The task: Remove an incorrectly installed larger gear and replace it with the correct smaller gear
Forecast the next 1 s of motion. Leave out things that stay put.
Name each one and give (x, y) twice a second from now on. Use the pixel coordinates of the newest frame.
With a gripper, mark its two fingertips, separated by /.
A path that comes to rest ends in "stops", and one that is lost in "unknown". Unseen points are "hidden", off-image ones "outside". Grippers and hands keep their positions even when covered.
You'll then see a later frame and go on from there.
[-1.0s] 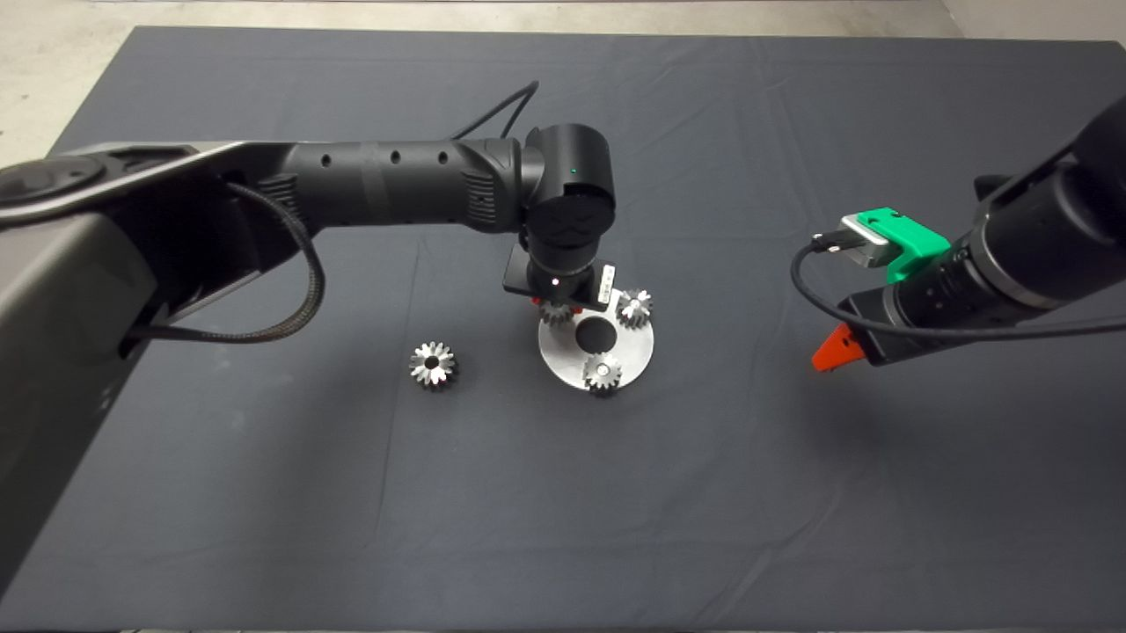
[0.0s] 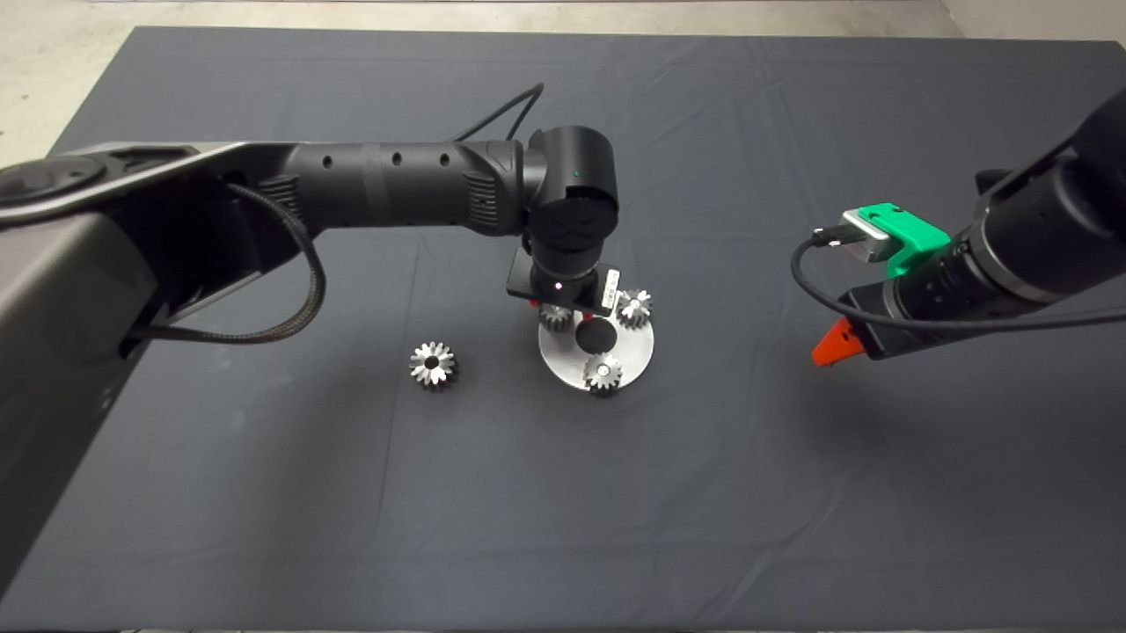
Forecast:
robot's left gripper: (549, 308)/(585, 314) (533, 304)/(573, 311) (437, 229)/(487, 237)
robot's right gripper: (828, 361)/(884, 349) (829, 355)/(886, 342) (860, 274)/(924, 258)

